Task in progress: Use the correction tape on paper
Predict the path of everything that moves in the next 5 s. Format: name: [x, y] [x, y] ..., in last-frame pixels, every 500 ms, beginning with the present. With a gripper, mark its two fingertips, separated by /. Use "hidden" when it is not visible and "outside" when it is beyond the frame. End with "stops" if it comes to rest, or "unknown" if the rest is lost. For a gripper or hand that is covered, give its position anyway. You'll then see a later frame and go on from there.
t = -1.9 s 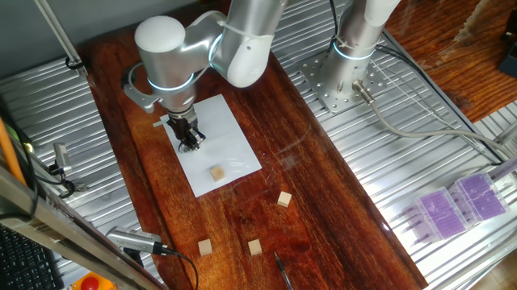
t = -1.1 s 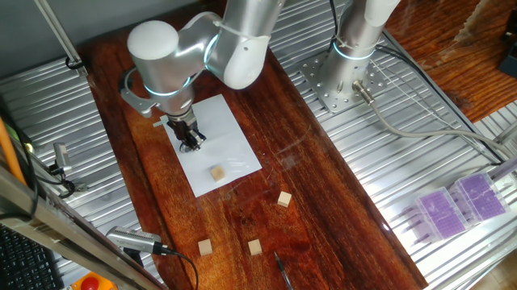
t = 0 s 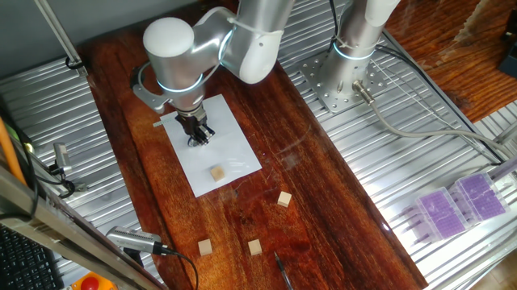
gripper: [201, 143]/[198, 141] [201, 144]/[198, 142] [199, 146]/[195, 144] [194, 149]/[191, 146] [192, 150]/[189, 148] [199, 147]/[196, 144] [203, 145]/[200, 143] [198, 149]/[194, 146] [191, 152]/[188, 150] [193, 150]/[190, 148] [199, 146]/[196, 143]

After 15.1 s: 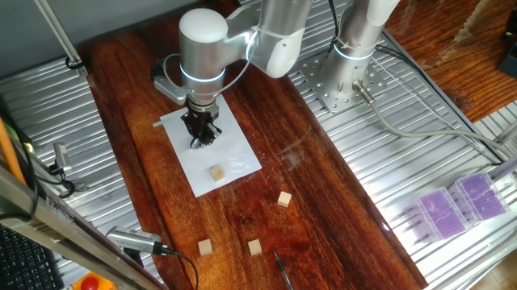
correction tape dispenser: [198, 142] [196, 143] [194, 145] [191, 147] [188, 148] [192, 144] [196, 144] [196, 144] [193, 146] [189, 149] [194, 144]
gripper: [202, 145]/[199, 143] [201, 146]/[198, 144] [198, 148]/[195, 146] [195, 151]/[192, 148] [192, 152]/[189, 150] [197, 148]/[194, 145] [202, 146]/[198, 144] [200, 147]/[197, 145] [196, 151]/[192, 149] [194, 152]/[191, 150] [198, 146]/[195, 144]

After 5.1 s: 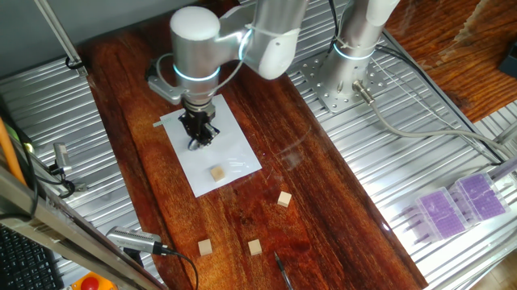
gripper: [200, 146]/[197, 144] [202, 147]/[199, 145] [196, 150]/[193, 148] [193, 154]/[189, 151] [197, 148]/[193, 146] [202, 142]/[199, 140] [203, 144]/[200, 141] [202, 145]/[199, 143] [196, 150]/[193, 147] [192, 154]/[189, 151] [196, 149]/[193, 146]

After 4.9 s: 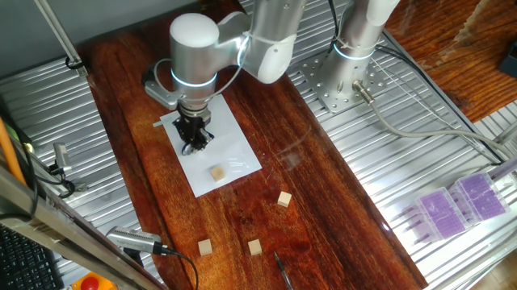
correction tape dispenser: [189, 147] [196, 143] [195, 144] [191, 146] [188, 148] [189, 143] [190, 138] [191, 138] [199, 135] stops
gripper: [195, 150]/[191, 148] [203, 145]/[200, 142] [202, 146]/[198, 144] [195, 153]/[191, 150] [194, 152]/[190, 149] [195, 144]/[192, 141] [196, 142]/[192, 140] [197, 142]/[193, 140] [204, 140]/[200, 138] stops

